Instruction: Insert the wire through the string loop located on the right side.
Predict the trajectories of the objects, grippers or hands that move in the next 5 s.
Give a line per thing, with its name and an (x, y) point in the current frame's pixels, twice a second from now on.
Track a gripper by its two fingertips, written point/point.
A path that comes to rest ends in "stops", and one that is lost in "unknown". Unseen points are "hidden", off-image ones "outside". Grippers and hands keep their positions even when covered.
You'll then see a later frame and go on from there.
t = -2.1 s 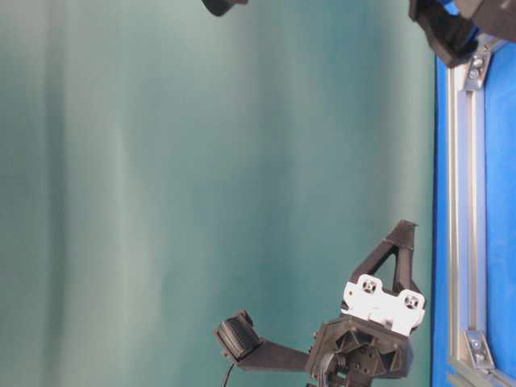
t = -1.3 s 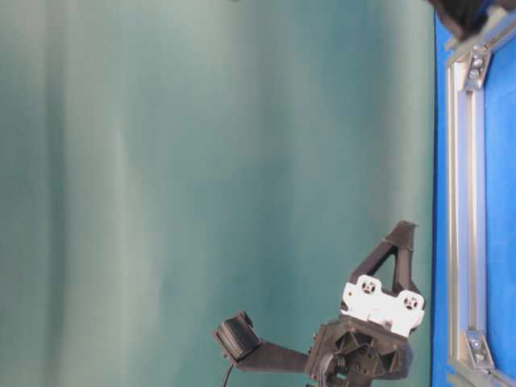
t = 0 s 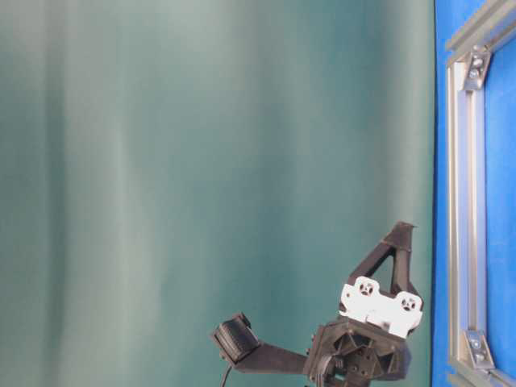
left gripper: (408, 224)/(406, 223) (408, 224)/(406, 223) (408, 224)/(406, 223) (408, 224)/(405, 223) (408, 224)/(405, 223) (407, 223)/(405, 223) (407, 223)/(405, 223) (408, 223)/(405, 222) (407, 221)/(405, 220) (408, 217)/(405, 217) (444, 198)/(440, 198)

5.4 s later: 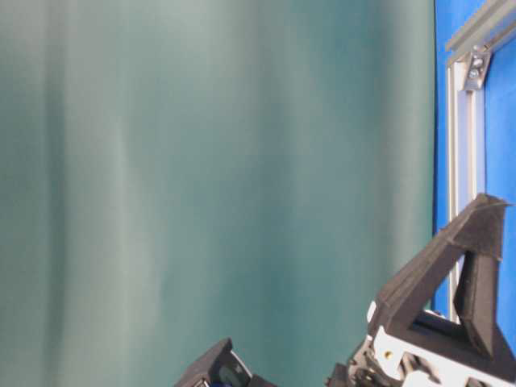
left gripper: (496, 199)/(492, 198) (466, 124)/(463, 123) (463, 26)/(460, 25) (474, 7)/(469, 11) outside outside outside outside outside outside outside

